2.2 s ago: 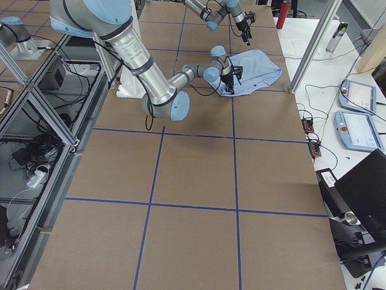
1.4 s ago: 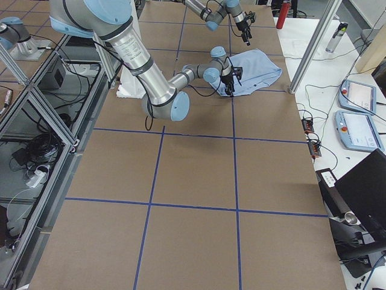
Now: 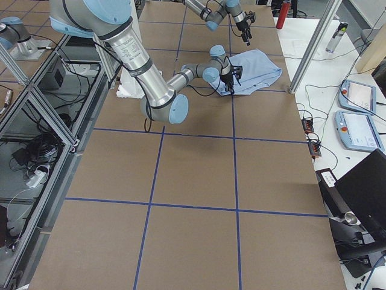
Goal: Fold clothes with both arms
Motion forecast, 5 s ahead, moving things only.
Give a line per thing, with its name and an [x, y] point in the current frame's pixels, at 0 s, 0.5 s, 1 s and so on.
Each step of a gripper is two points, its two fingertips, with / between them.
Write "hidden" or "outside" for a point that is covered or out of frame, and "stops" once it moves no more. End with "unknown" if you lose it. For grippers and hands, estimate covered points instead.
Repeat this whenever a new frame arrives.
light blue shirt: [247, 72] [235, 79] [222, 85] [212, 91] stops
robot's right gripper: [233, 93]/[233, 94] [215, 96]/[215, 96] [187, 98]/[187, 98] [181, 96]/[181, 99] [179, 86]/[180, 96] [177, 88]/[180, 96] [177, 91]/[180, 95] [177, 92]/[179, 94] [176, 92]/[177, 94] [176, 92]/[177, 93] [179, 92]/[179, 92]

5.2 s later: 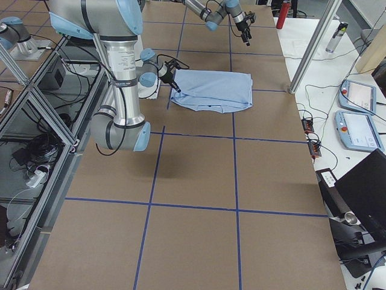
robot's left gripper: [250, 40]/[248, 46] [250, 40]/[248, 46] [250, 40]/[248, 46] [250, 39]/[248, 46] [242, 42]/[241, 47] [213, 48]/[212, 50] [188, 60]/[189, 61] [176, 69]/[178, 70] [175, 71]/[177, 73] stops
robot's right gripper: [180, 92]/[180, 92] [178, 99]/[178, 99] [168, 103]/[168, 103] [169, 96]/[170, 101] [183, 81]/[183, 93] [187, 84]/[185, 98] [189, 86]/[186, 99] stops

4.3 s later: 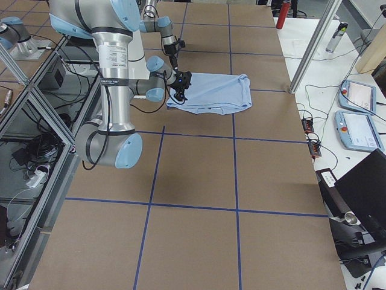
robot's right gripper: [190, 86]/[187, 100] [190, 86]/[187, 100] [190, 87]/[187, 100] [190, 87]/[187, 101] [190, 87]/[187, 101] [191, 88]/[186, 101] [188, 94]/[182, 105] [183, 99]/[177, 110] stops

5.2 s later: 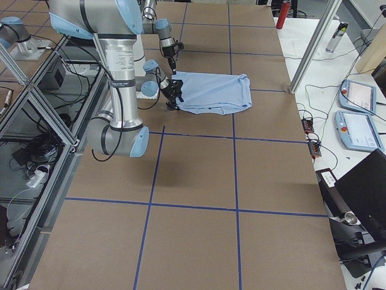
light blue shirt: [210, 93] [210, 93] [209, 91] [204, 86] [199, 81] [204, 83] [209, 85] [212, 87] [214, 89] stops
robot's left gripper: [175, 75]/[175, 75] [175, 75]/[175, 75] [175, 73]/[175, 73] [171, 55]/[171, 55] [173, 44]/[173, 44] [191, 48]/[191, 48] [204, 54]/[204, 55] [220, 61]/[220, 61] [230, 68]/[230, 69] [231, 71]/[231, 71] [227, 64]/[228, 68]
robot's right gripper: [183, 102]/[179, 110] [182, 103]/[180, 107] [182, 101]/[182, 101] [181, 85]/[181, 86] [182, 80]/[182, 81] [199, 82]/[199, 82] [214, 88]/[213, 89] [220, 96]/[220, 97] [221, 100]/[221, 100] [224, 100]/[223, 101] [228, 85]/[225, 93]

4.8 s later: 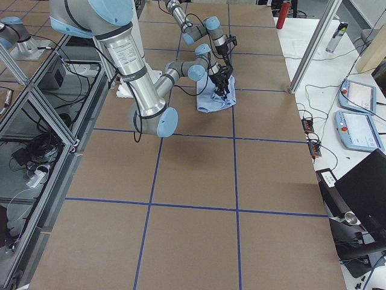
robot's left gripper: [230, 69]/[230, 71] [225, 61]/[226, 66] stops
robot's right gripper: [228, 95]/[226, 99] [223, 81]/[220, 91] [218, 84]/[216, 93] [217, 86]/[215, 95] [218, 85]/[216, 94] [228, 92]/[228, 99] [244, 91]/[245, 99] [244, 78]/[246, 87] [228, 81]/[229, 89] [220, 87]/[221, 95] [224, 94]/[226, 100]

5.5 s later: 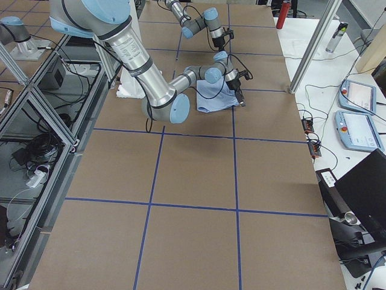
robot's left gripper: [225, 60]/[225, 65] [223, 63]/[225, 67] [226, 70]/[231, 74] [230, 73]/[234, 76] [233, 74]/[235, 76] [235, 75]/[236, 75] [240, 72]/[240, 72] [241, 65]/[243, 69] [239, 54]/[240, 60] stops
robot's right gripper: [241, 100]/[242, 106] [253, 93]/[253, 101] [251, 89]/[252, 98] [250, 91]/[251, 100] [249, 91]/[250, 100] [249, 91]/[250, 100] [249, 92]/[249, 100] [249, 86]/[249, 96] [238, 82]/[237, 91] [235, 91]/[235, 99] [244, 101]/[245, 108]

